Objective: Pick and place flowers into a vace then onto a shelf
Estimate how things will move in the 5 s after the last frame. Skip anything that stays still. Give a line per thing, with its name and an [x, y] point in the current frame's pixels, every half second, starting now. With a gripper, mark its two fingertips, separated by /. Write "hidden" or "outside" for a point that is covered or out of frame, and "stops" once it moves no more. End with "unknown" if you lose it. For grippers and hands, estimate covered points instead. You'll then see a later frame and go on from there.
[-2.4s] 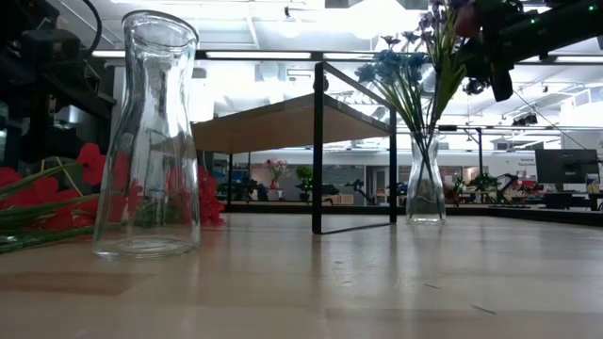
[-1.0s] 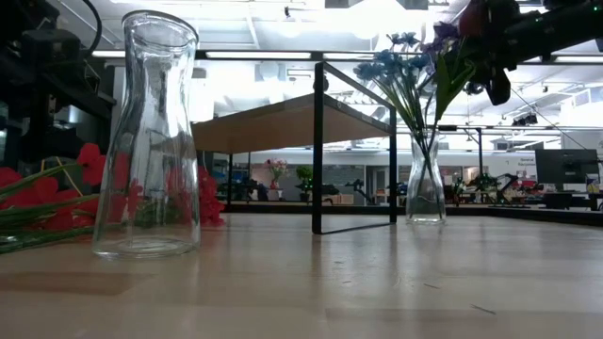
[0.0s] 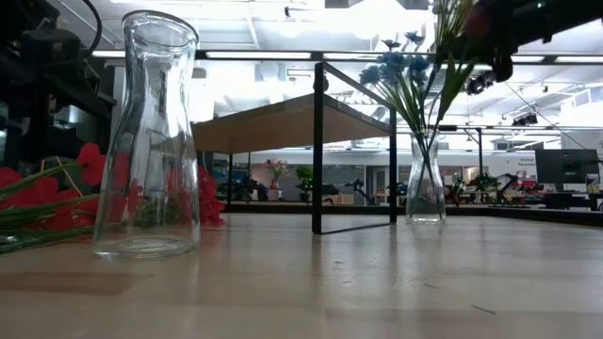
purple flower bunch: [449, 58] [449, 58] [442, 72] [443, 77] [444, 80] [446, 83] [447, 88] [448, 92] stops
robot's left gripper: [101, 151]/[111, 104] [101, 151]/[111, 104] [101, 151]/[111, 105] [101, 151]/[111, 105] [101, 151]/[111, 105] [101, 151]/[111, 105] [101, 151]/[111, 105] [101, 151]/[111, 105] [101, 151]/[111, 105] [100, 150]/[110, 103] [130, 104]/[136, 45]
robot's right gripper: [438, 56]/[438, 57] [439, 57]/[440, 58] [431, 70]/[431, 71] [434, 75]/[434, 76] [436, 77]/[437, 80] [439, 73]/[439, 82] [447, 74]/[447, 84] [464, 53]/[463, 62] outside/[476, 12] outside outside

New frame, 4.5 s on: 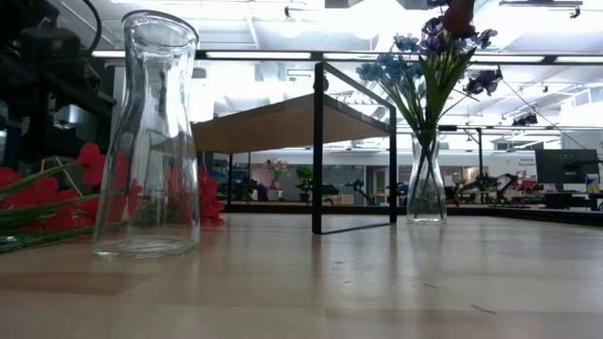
robot's left gripper: [100, 150]/[110, 103] [130, 104]/[136, 45] [155, 30]/outside [156, 31]/outside [129, 72]/[166, 38] [135, 103]/[176, 80] [131, 126]/[182, 111] [133, 150]/[190, 145] [114, 195]/[175, 198] [129, 203]/[189, 202] [121, 215]/[183, 218]

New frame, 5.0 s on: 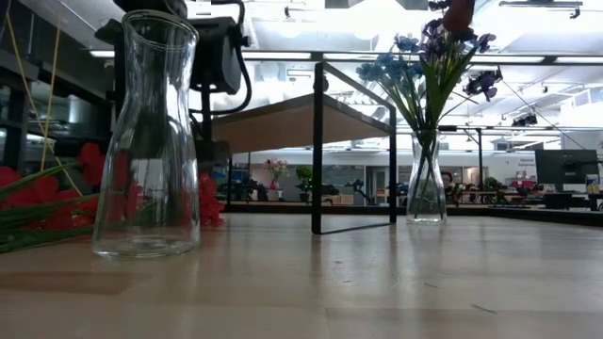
crimson flower bunch: [155, 204] [155, 204] [148, 204] [138, 195] [126, 172] [122, 118] [149, 65] [188, 5] hidden hidden hidden
red flower bunch with long leaves: [42, 207] [42, 207] [42, 207] [41, 206] [37, 203] [30, 197] [33, 198] [40, 199] stops
robot's left gripper: [121, 215]/[183, 218] [120, 223]/[177, 226] [136, 222]/[164, 223] [164, 206]/[170, 206] [146, 175]/[152, 176] [128, 111]/[135, 111] [154, 89]/[160, 88] [199, 25]/[204, 23] outside outside outside

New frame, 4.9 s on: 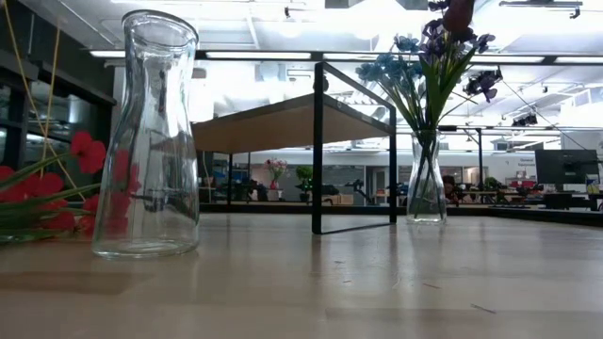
crimson flower bunch: hidden [173, 0] [177, 1] [179, 3] [177, 6] [175, 9] [173, 11] [163, 33] [161, 38] stops
robot's left gripper: outside outside outside outside outside outside outside outside [171, 8]/outside outside outside

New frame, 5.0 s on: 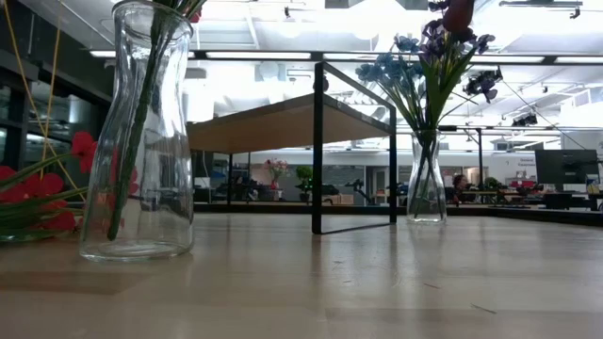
robot's left gripper: outside outside outside outside outside outside/[44, 40] outside outside outside outside outside

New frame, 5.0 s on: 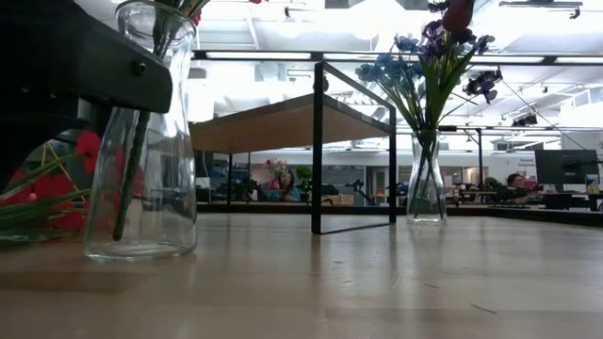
red flower bunch with long leaves: [47, 200] [53, 202] [76, 213] [50, 188] [50, 137] [50, 114] [48, 98] [46, 83] [33, 59] [22, 27] [22, 5]

